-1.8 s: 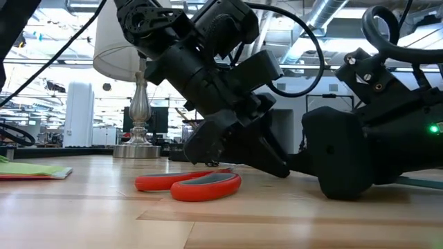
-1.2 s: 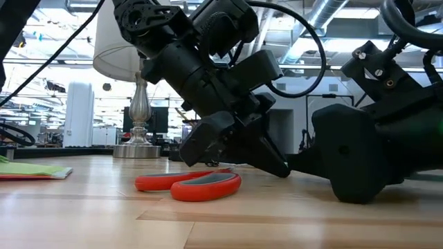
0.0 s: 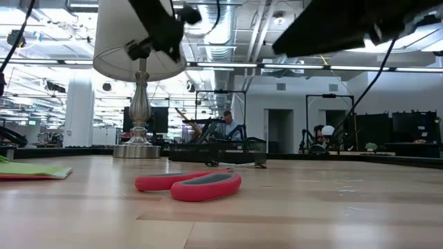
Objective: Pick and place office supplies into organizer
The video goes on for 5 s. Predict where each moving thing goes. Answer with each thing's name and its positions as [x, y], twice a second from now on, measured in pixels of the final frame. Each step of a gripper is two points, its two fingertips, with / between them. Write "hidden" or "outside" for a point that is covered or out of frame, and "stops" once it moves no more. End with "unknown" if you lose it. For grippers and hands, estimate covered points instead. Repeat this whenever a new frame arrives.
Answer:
light green pencil: [177, 50] [189, 75] [201, 99] [197, 120] [195, 124] stops
red-handled scissors: [190, 183] [190, 183] [190, 183] [190, 183] [190, 183] [190, 183] [190, 183] [190, 183] [190, 183] [190, 183] [179, 182]
robot's left gripper: [179, 61]/[178, 62] [181, 88]/[180, 88] [204, 90]/[197, 94] [205, 73]/[199, 80] [201, 4]/[200, 13] outside [160, 50]/[159, 40] [166, 137]/[165, 132] [177, 146]/[178, 141] [174, 150]/[175, 145] [165, 192]/[165, 195]
robot's right gripper: [276, 50]/[286, 53] [270, 87]/[278, 86] [272, 90]/[280, 89] [272, 90]/[280, 89] [279, 77]/[286, 77] [282, 42]/[288, 46] [273, 54]/[279, 56] [276, 60]/[282, 61] [283, 68]/[289, 67] stops

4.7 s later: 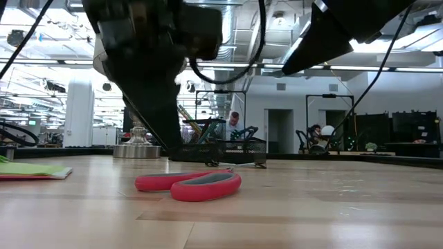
red-handled scissors: [190, 183] [172, 182] [155, 180] [152, 60] [196, 66] [184, 77] [176, 86] [185, 93] [190, 106] [194, 119] [200, 123]
robot's left gripper: [175, 153]/[176, 149] [164, 194]/[163, 197] [130, 176]/[129, 176] [142, 58]/[142, 58] [182, 57]/[182, 57] [184, 53]/[184, 53] [173, 68]/[173, 68] [186, 77]/[186, 77] [190, 82]/[190, 82] [196, 99]/[195, 99] [203, 102]/[197, 101]
robot's right gripper: [285, 72]/[290, 71] [285, 71]/[289, 70] [285, 71]/[290, 70] [285, 72]/[290, 71] [286, 70]/[290, 70] [286, 72]/[291, 72] [286, 72]/[290, 72] [285, 71]/[290, 72] [285, 71]/[290, 72] [290, 84]/[295, 83] [297, 100]/[302, 98]

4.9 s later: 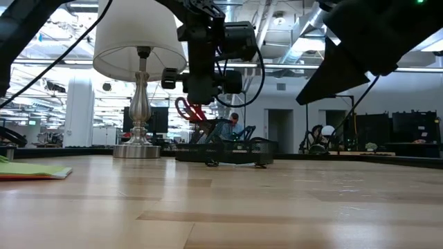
robot's left gripper: [204, 102]/[198, 101] [200, 98]/[196, 97] [225, 55]/[221, 58] outside [154, 21]/[156, 21] [151, 55]/[151, 53] [56, 47]/[52, 44] outside outside outside outside
robot's right gripper: [299, 101]/[304, 100] [293, 96]/[298, 95] [297, 91]/[301, 90] [327, 3]/[327, 12] [344, 37]/[346, 43] [292, 106]/[296, 106] [280, 99]/[285, 98] [275, 102]/[281, 100] [272, 99]/[278, 98] [266, 104]/[273, 102] [265, 104]/[272, 103]

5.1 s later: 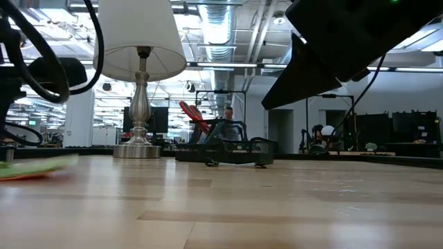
multicolored sticky note pad: [33, 168] [163, 110] [196, 121] [230, 132] [239, 144] [234, 154] stops
robot's left gripper: outside [145, 105]/[145, 106] [241, 94]/[241, 94] [237, 132]/[237, 132] [239, 128]/[236, 132] [228, 103]/[223, 107] [211, 32]/[207, 28] [192, 14]/[184, 8] [177, 23]/[171, 18] [172, 46]/[167, 40] [170, 46]/[165, 40]
robot's right gripper: [266, 105]/[272, 103] [254, 109]/[263, 108] [286, 175]/[290, 171] [293, 176]/[295, 171] [294, 177]/[297, 172] [303, 176]/[305, 171] outside/[399, 2] outside outside outside outside

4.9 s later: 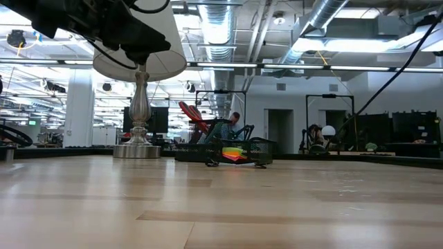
robot's left gripper: [170, 46]/[165, 40] [170, 46]/[165, 40] [173, 50]/[169, 45] [172, 51]/[169, 46] [170, 58]/[166, 53] [170, 58]/[166, 53] [170, 57]/[166, 53] [170, 58]/[166, 54] [169, 59]/[165, 56] stops
robot's right gripper: outside outside outside outside outside [437, 168]/[440, 159] outside [417, 131]/[416, 135] [413, 150]/[408, 151] outside/[441, 181] outside/[410, 176]

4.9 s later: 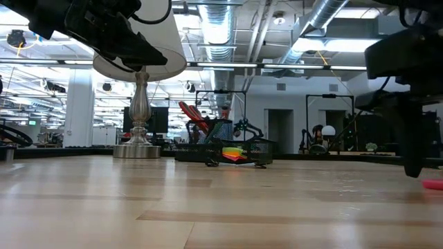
pink eraser: [435, 184] [429, 183] [423, 183] [322, 140] [221, 93] [206, 124] hidden hidden hidden hidden hidden
robot's left gripper: [167, 61]/[162, 57] [163, 68]/[159, 64] [163, 67]/[159, 64] [164, 66]/[160, 62] [164, 66]/[160, 62] [165, 69]/[160, 67] [162, 73]/[158, 71] [160, 77]/[155, 74] [155, 80]/[149, 76] [152, 78]/[146, 74] [151, 80]/[145, 76]
robot's right gripper: outside/[414, 176] outside/[410, 189] [442, 199]/[427, 196] [316, 141]/[312, 139] [220, 98]/[222, 98] [202, 120]/[205, 120] [200, 119]/[205, 118] [200, 118]/[207, 117] [220, 140]/[218, 136] [215, 145]/[211, 141] [200, 149]/[196, 148]

